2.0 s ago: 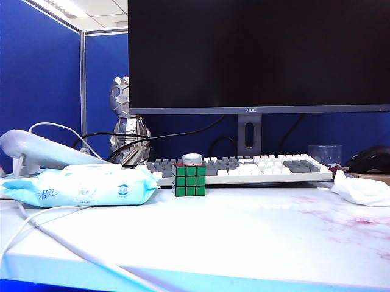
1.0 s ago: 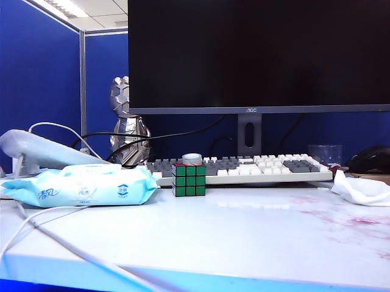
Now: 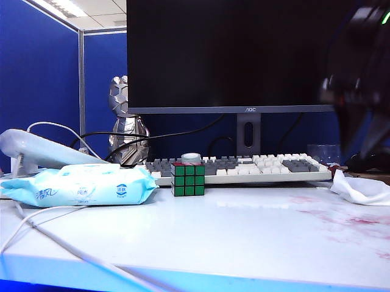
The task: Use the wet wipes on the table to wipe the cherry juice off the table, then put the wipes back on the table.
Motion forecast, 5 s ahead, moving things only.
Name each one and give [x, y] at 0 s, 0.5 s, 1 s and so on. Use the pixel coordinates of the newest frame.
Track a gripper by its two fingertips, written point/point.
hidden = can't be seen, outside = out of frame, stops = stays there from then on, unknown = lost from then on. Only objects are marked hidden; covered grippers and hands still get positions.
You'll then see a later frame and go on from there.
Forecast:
crumpled white wet wipe: [363, 190] [363, 191] [352, 192] [326, 195] [290, 198] [287, 187] [311, 193] [338, 201] [308, 211] [332, 212] [326, 217]
robot's right gripper: [343, 152]/[364, 155] [347, 176]/[384, 175] [360, 201]/[386, 198] [336, 205]/[338, 205] [289, 212]/[291, 212] [319, 196]/[321, 196] [289, 207]/[291, 206] [336, 214]/[338, 214] [351, 220]/[353, 220] [380, 217]/[382, 217] [332, 237]/[335, 237]

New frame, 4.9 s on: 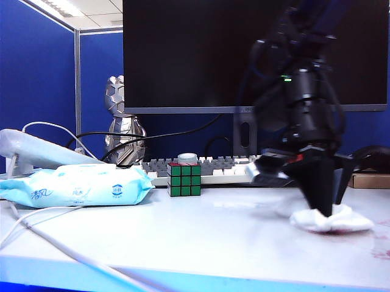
crumpled white wet wipe: [326, 217] hidden [379, 219] [340, 230] [356, 233] [384, 216] [351, 147] [336, 56] hidden hidden [384, 195]
robot's right gripper: [322, 232]/[325, 232] outside outside [327, 253]/[329, 254] [377, 252]/[378, 252] outside [349, 209]/[351, 209] [332, 55]/[334, 55] outside [368, 119]/[370, 119] outside

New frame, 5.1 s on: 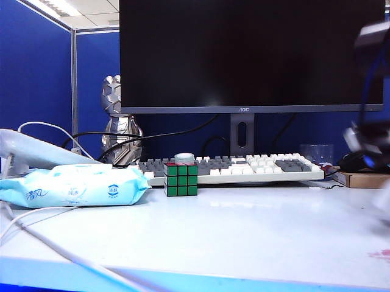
crumpled white wet wipe: [385, 204] [387, 212] [360, 247] hidden [381, 234] hidden hidden hidden hidden [363, 214] [333, 219]
robot's right gripper: outside outside [373, 262]/[376, 263] outside [389, 268]/outside outside outside outside outside outside [327, 236]/[330, 237]

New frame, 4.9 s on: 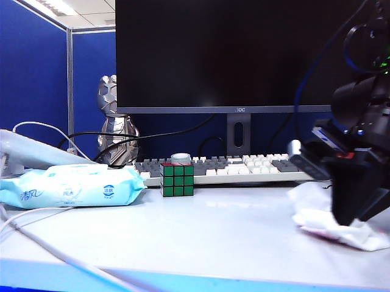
crumpled white wet wipe: [338, 219] [300, 221] [317, 195] [302, 191] [305, 190] [348, 190] [279, 195] [329, 200] [354, 200] stops
robot's right gripper: [332, 235]/[334, 236] [277, 251]/[279, 253] [329, 209]/[331, 208] [315, 200]/[317, 199] [302, 212]/[303, 212] [368, 210]/[370, 209] [266, 217]/[268, 217] [335, 222]/[337, 222] [374, 221]/[379, 219] [363, 187]/[376, 184] [375, 87]/[377, 86]

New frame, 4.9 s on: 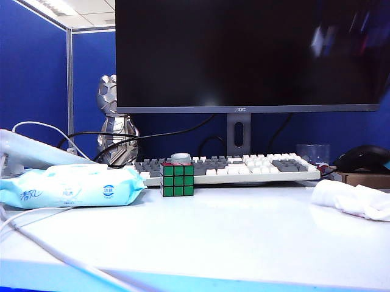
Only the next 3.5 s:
robot's right gripper: [372, 103]/[374, 103] outside outside outside outside outside outside outside

